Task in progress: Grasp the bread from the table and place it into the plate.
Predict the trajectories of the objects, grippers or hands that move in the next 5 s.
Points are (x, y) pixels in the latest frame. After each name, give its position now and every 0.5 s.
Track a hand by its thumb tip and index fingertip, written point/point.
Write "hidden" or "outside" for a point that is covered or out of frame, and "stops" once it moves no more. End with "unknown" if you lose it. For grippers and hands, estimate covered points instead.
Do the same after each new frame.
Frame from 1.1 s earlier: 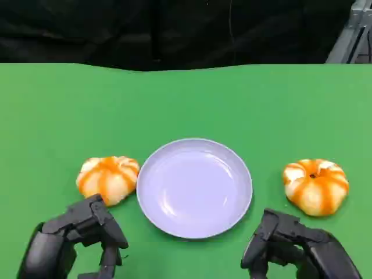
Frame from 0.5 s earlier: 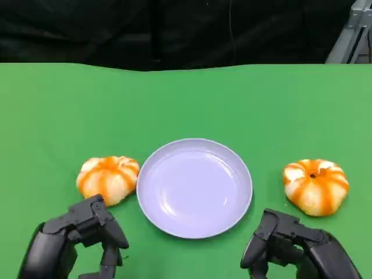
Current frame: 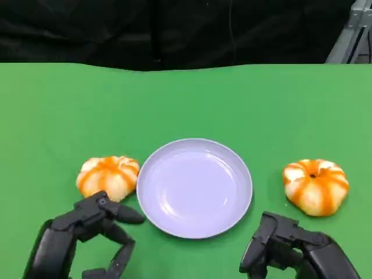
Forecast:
orange striped bread roll: (108, 180) (108, 180) (108, 180) (108, 180) (108, 180) (109, 182) (110, 184) (109, 179) (137, 160) (165, 141) (182, 143)
left robot hand: (106, 228)/(144, 220) (129, 220)/(131, 159) (127, 213)/(122, 151) (120, 209)/(114, 161) (115, 208)/(115, 172) (114, 209)/(119, 171) (116, 212)/(118, 178) (116, 207)/(116, 173) (140, 191)/(143, 155) (163, 174)/(170, 138) (176, 175)/(188, 138)
right robot hand: (259, 269)/(241, 271) (256, 274)/(238, 276) (254, 278)/(235, 278) (252, 278)/(231, 278) (252, 278)/(233, 278) (252, 278)/(232, 278) (252, 278)/(232, 278) (252, 278)/(233, 278) (250, 278)/(230, 278) (247, 278)/(227, 278) (244, 278)/(223, 278)

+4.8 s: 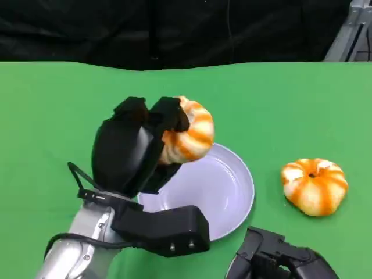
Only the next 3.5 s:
orange striped bread roll: (181, 130) (183, 163) (185, 196) (183, 203) (180, 202) (177, 202) (180, 201) (182, 200)
left robot hand: (177, 164)/(187, 128) (175, 190)/(191, 153) (172, 215)/(196, 179) (173, 217)/(193, 171) (175, 213)/(187, 155) (177, 210)/(181, 138) (132, 253)/(139, 212) (108, 266)/(122, 255)
right robot hand: (246, 278)/(225, 278) (241, 278)/(220, 278) (236, 278)/(215, 278) (236, 278)/(215, 278) (237, 278)/(216, 278) (238, 278)/(218, 278) (243, 278)/(223, 278) (255, 278)/(235, 278)

